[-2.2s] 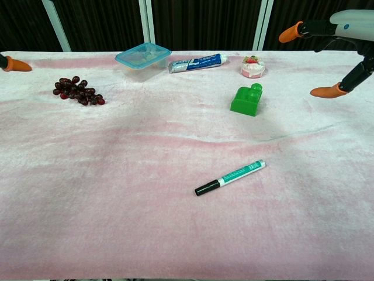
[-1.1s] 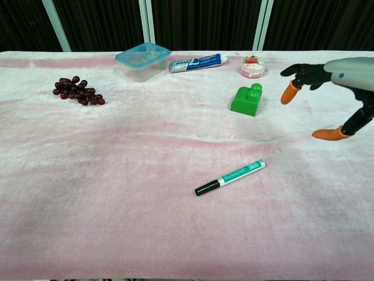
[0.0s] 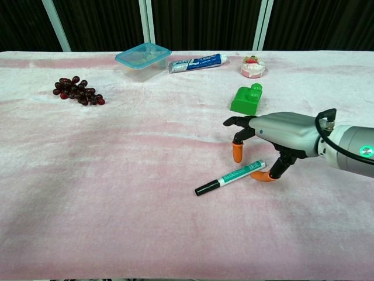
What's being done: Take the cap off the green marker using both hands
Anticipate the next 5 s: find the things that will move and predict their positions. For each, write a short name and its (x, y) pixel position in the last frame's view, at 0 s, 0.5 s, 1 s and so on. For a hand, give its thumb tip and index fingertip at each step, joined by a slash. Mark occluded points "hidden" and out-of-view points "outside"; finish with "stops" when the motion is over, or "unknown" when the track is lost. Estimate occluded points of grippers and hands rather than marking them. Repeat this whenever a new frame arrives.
green and white marker: (240, 174) (240, 174) (240, 174) (240, 174) (240, 173) (242, 164) (257, 125) (240, 104) (220, 92) (219, 92) (224, 94)
black marker cap: (207, 187) (207, 187) (208, 188) (208, 188) (208, 187) (209, 175) (221, 127) (203, 101) (182, 87) (181, 86) (186, 87)
left robot hand: outside outside outside outside outside outside (11, 89)/(32, 10) (80, 105)/(111, 36) (143, 111)/(171, 57) (167, 110)/(186, 77) (167, 101)/(181, 76)
right robot hand: (251, 174)/(238, 162) (245, 174)/(236, 164) (242, 175)/(237, 168) (242, 175)/(238, 169) (242, 175)/(238, 169) (244, 166)/(241, 159) (260, 127)/(256, 120) (244, 106)/(241, 99) (223, 94)/(222, 88) (222, 94)/(221, 88) (227, 95)/(226, 90)

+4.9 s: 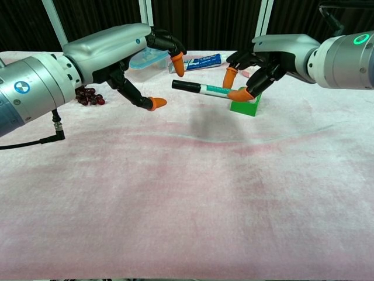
green and white marker: (225, 93) (224, 95) (223, 96) (223, 99) (223, 99) (227, 98) (241, 100) (270, 115) (290, 132) (292, 142) (291, 144)
black marker cap: (186, 87) (185, 88) (185, 89) (184, 92) (184, 92) (180, 87) (160, 79) (122, 83) (103, 99) (115, 119) (146, 150)
left robot hand: (167, 102)/(181, 76) (169, 98)/(180, 77) (172, 96)/(180, 81) (175, 97)/(182, 85) (177, 97)/(183, 87) (173, 90)/(180, 81) (153, 82)/(159, 73) (116, 86)/(121, 78) (98, 101)/(102, 93) (106, 116)/(112, 109) (122, 125)/(129, 107)
right robot hand: (227, 95)/(226, 89) (226, 97)/(225, 91) (226, 98)/(225, 92) (226, 100)/(224, 94) (226, 100)/(225, 95) (232, 100)/(231, 94) (250, 103)/(248, 97) (278, 117)/(276, 111) (296, 135)/(293, 128) (299, 144)/(295, 130) (314, 140)/(303, 93)

